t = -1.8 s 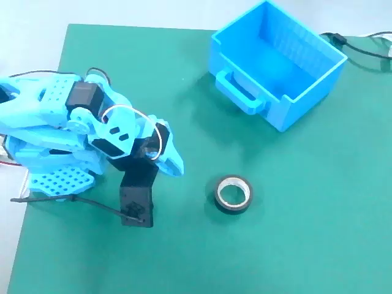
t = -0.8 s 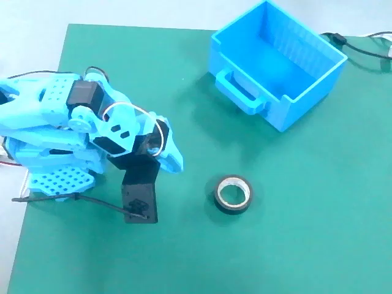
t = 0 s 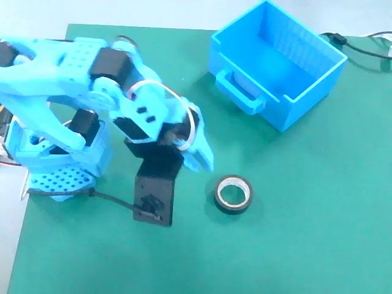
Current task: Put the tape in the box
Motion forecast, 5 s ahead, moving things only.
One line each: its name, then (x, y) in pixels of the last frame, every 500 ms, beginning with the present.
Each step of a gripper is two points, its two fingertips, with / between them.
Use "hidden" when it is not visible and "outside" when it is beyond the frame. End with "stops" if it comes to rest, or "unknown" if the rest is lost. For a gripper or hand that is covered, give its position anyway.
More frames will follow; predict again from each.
black tape roll: (233, 194) (233, 194) (233, 194) (233, 194) (233, 194) (235, 193) (237, 191) (235, 187) (237, 172) (256, 115) (276, 57)
gripper: (204, 168)/(209, 167) (198, 183)/(223, 187) (193, 184)/(228, 190) (200, 183)/(235, 189) (200, 189)/(234, 195) (206, 184)/(239, 188) (205, 184)/(237, 187) (216, 183)/(217, 183) (215, 181)/(216, 181) (236, 151)/(238, 151) (268, 62)/(270, 61)

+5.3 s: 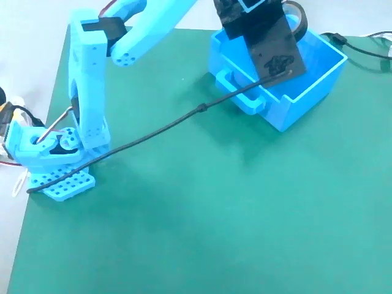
black tape roll: (287, 23) (285, 32) (279, 44) (276, 47) (271, 70) (269, 72) stops
gripper: (272, 34)/(274, 33) (273, 42)/(274, 41) (268, 54)/(269, 53) (266, 52)/(267, 51) (267, 53)/(277, 47) (269, 55)/(292, 42) (270, 55)/(295, 41) (281, 55)/(313, 39) (240, 66)/(275, 51) (213, 109)/(243, 99) (203, 156)/(227, 152)

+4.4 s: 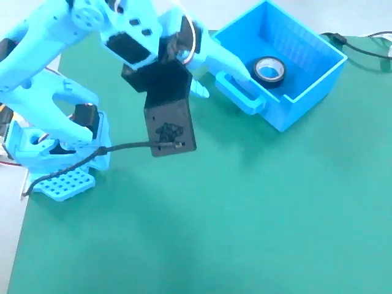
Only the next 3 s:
gripper: (215, 96)/(246, 84) (206, 150)/(232, 145) (191, 166)/(210, 163) (186, 177)/(190, 177) (186, 177)/(189, 176) (191, 170)/(193, 170) (191, 168)/(196, 167)

